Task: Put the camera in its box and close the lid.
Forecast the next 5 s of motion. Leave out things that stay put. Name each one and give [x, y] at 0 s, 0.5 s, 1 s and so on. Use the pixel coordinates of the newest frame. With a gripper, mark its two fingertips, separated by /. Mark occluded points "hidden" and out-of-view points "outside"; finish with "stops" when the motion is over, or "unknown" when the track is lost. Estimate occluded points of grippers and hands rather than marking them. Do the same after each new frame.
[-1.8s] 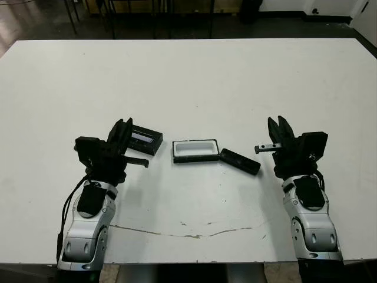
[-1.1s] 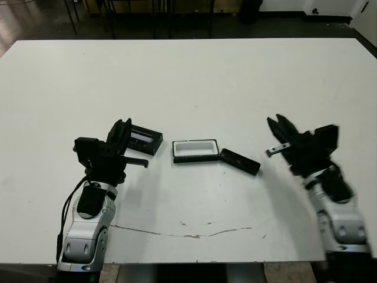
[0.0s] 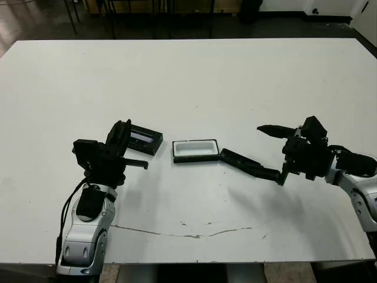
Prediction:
small black camera: [240, 162] [240, 162] [240, 162] [240, 162] [231, 148] [221, 135] [212, 122] [208, 131] [203, 139] [199, 148] [197, 148]
right gripper: [238, 165]/[257, 128] [237, 166]/[250, 140] [237, 173]/[248, 154] [237, 174]/[245, 158] [230, 160]/[235, 143] [223, 145]/[225, 128] [216, 131]/[216, 113] [211, 139]/[211, 121] [207, 146]/[206, 130] [203, 154]/[201, 138] [206, 136]/[210, 108]

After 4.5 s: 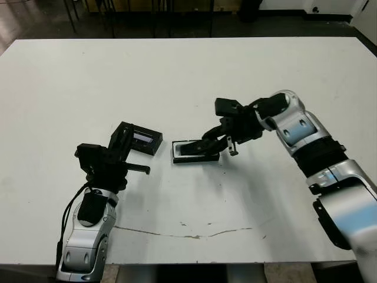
black box lid: [137, 138] [137, 138] [137, 138] [137, 138] [137, 138] [137, 138] [137, 138] [137, 138] [134, 141] [136, 153] [138, 159]
left gripper: [124, 125]/[133, 124] [124, 126]/[132, 125] [123, 128]/[132, 126] [118, 118]/[128, 117] [102, 72]/[113, 77] [119, 70]/[125, 79] [135, 85]/[137, 94] [131, 112]/[131, 119] [121, 123]/[121, 129] [117, 143]/[116, 150] [99, 143]/[98, 150]
right gripper: [203, 154]/[201, 138] [206, 136]/[210, 108] [210, 118]/[219, 78] [218, 107]/[233, 62] [240, 121]/[258, 100] [240, 121]/[246, 113] [246, 131]/[250, 124] [244, 137]/[249, 129] stops

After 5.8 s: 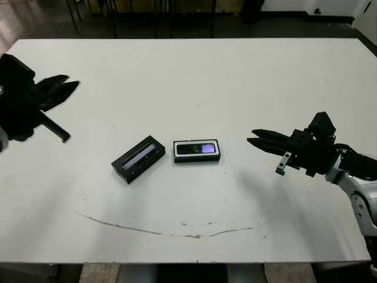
black box lid: [138, 159] [138, 159] [138, 159] [138, 159] [138, 159] [140, 158] [142, 157] [147, 150] [153, 138] [159, 127] [167, 132]
left gripper: [69, 77]/[80, 81] [87, 98]/[106, 112] [104, 120]/[131, 143] [118, 138]/[151, 169] [117, 144]/[150, 173] [124, 149]/[152, 172] [130, 154]/[155, 171] [137, 147]/[156, 166] [143, 134]/[158, 158] [150, 120]/[159, 149] [156, 125]/[165, 152]

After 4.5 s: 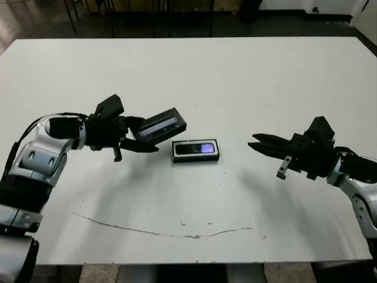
black box lid: [159, 127] [167, 132] [175, 137] [182, 141] [188, 143] [190, 145] [193, 147] [196, 149] stops
left gripper: [150, 120]/[159, 149] [156, 125]/[165, 152] [163, 129]/[171, 155] [170, 133]/[176, 159] [176, 136]/[180, 163] [178, 138]/[182, 166] [181, 138]/[183, 167] [184, 138]/[185, 168] [187, 139]/[187, 169] [180, 137]/[173, 178] [142, 102]/[153, 148]

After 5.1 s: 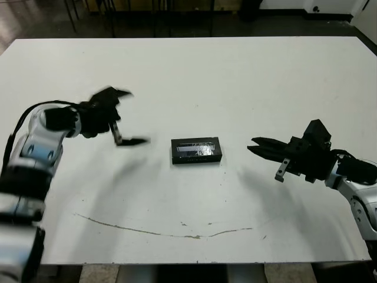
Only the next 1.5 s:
left gripper: [133, 94]/[149, 140] [154, 110]/[167, 142] [175, 127]/[184, 143] [192, 140]/[199, 144]
right gripper: [247, 147]/[252, 139] [248, 138]/[254, 131] [250, 130]/[256, 124] [251, 123]/[258, 117]

